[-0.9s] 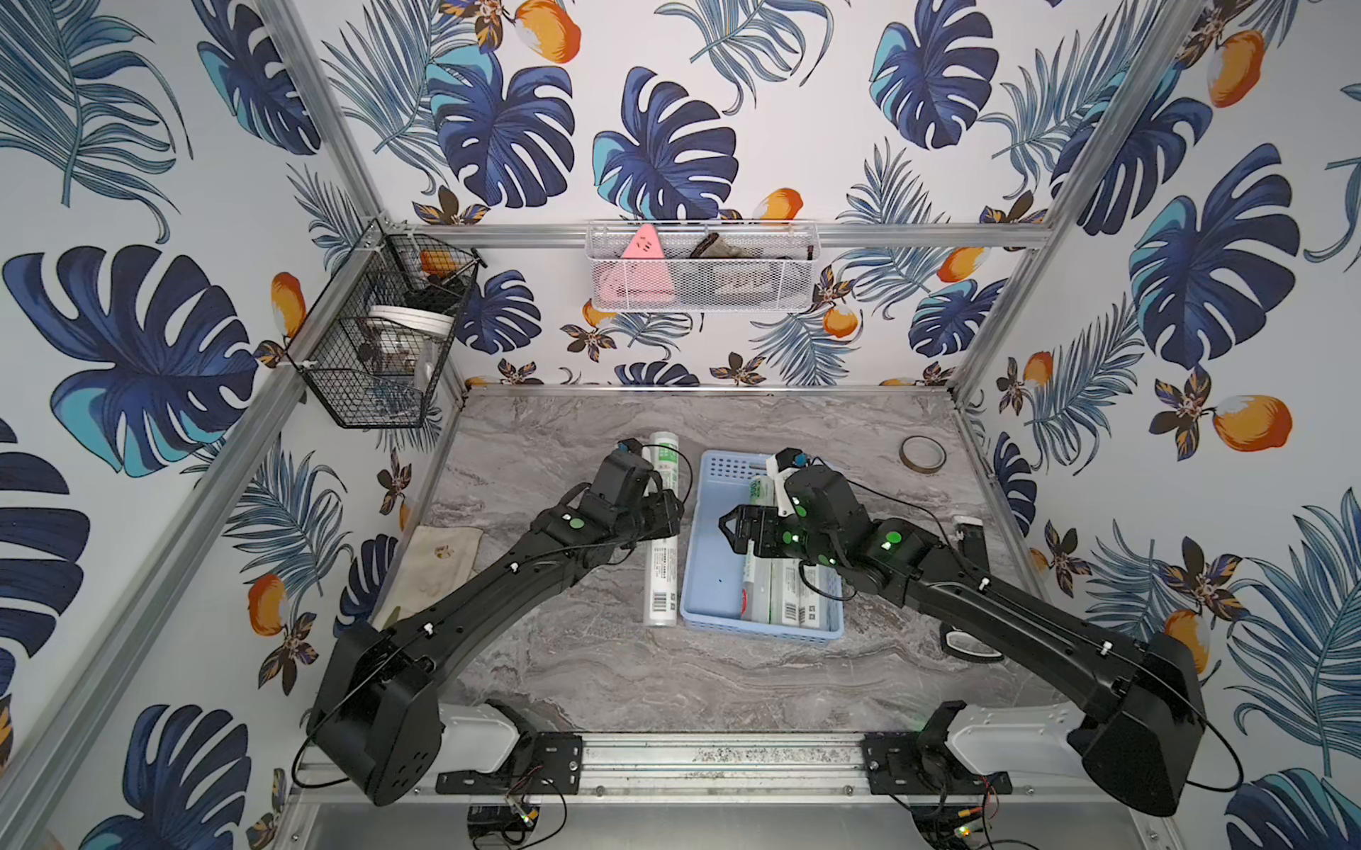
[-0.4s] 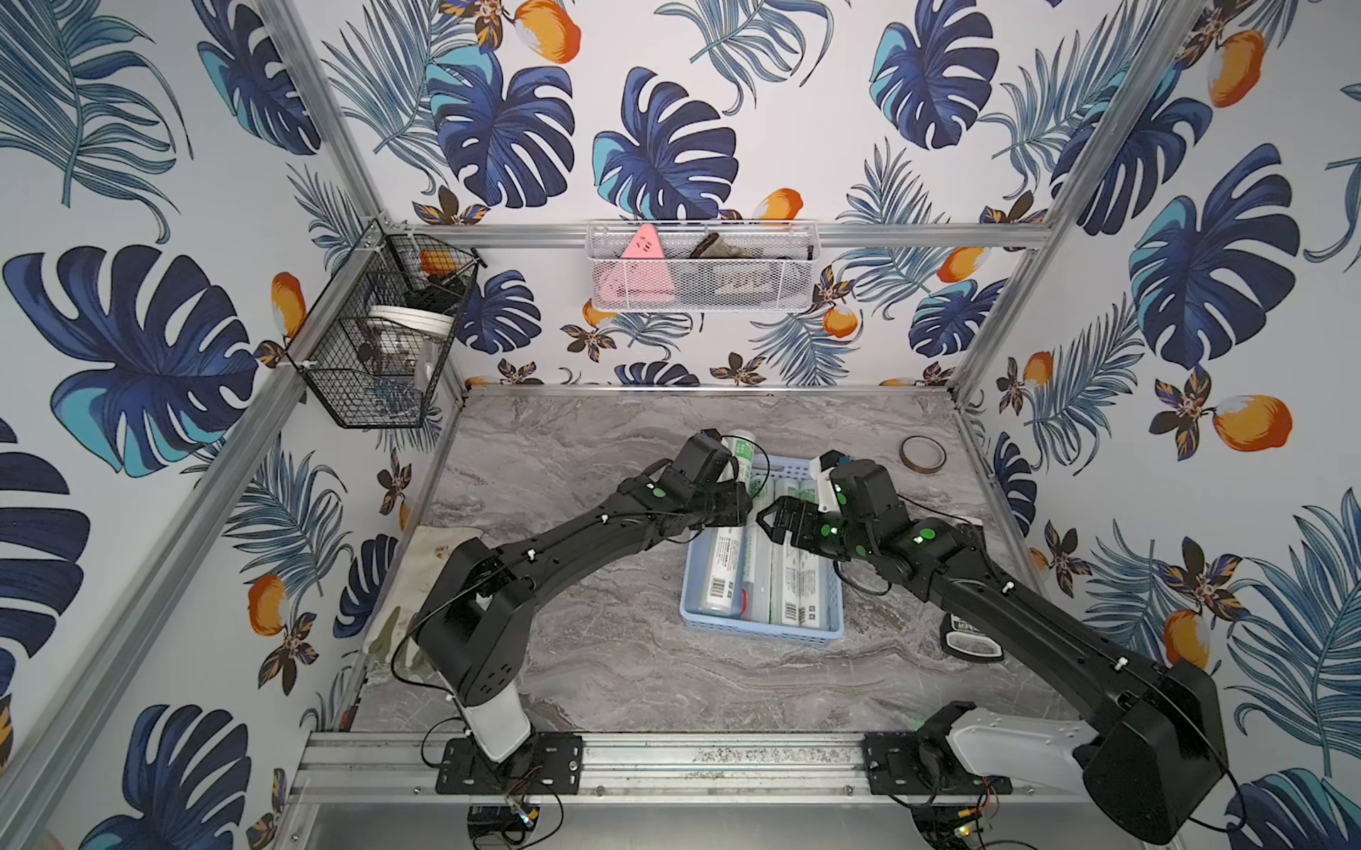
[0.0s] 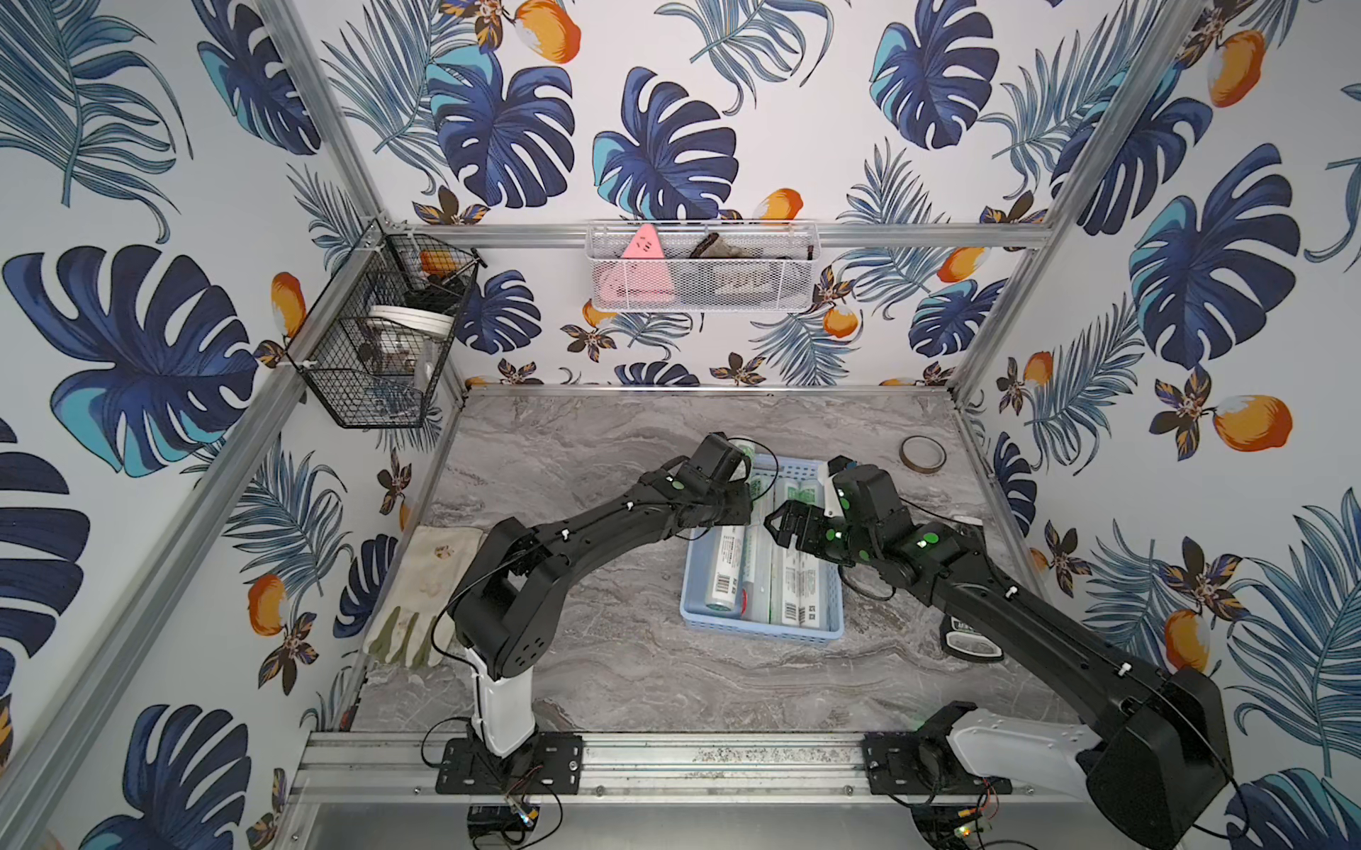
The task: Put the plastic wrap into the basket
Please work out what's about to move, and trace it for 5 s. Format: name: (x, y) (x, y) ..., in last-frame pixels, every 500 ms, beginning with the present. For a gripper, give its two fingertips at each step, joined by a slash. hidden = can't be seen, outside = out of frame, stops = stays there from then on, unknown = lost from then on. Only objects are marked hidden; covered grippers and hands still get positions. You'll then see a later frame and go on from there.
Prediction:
robot's left gripper: (725, 507)/(751, 506) (720, 525)/(746, 524) (723, 532)/(748, 531) (723, 532)/(748, 530) (721, 532)/(749, 530) (720, 530)/(750, 528) (704, 513)/(739, 511) (603, 488)/(660, 483) (515, 515)/(569, 504) (524, 488)/(577, 483) (528, 521)/(579, 519)
robot's right gripper: (766, 521)/(809, 536) (771, 527)/(815, 542) (768, 536)/(812, 552) (763, 538)/(807, 554) (763, 538)/(807, 553) (764, 534)/(807, 549) (814, 501)/(866, 517) (898, 504)/(959, 521) (880, 511)/(933, 524) (858, 520)/(908, 526) (868, 501)/(919, 511)

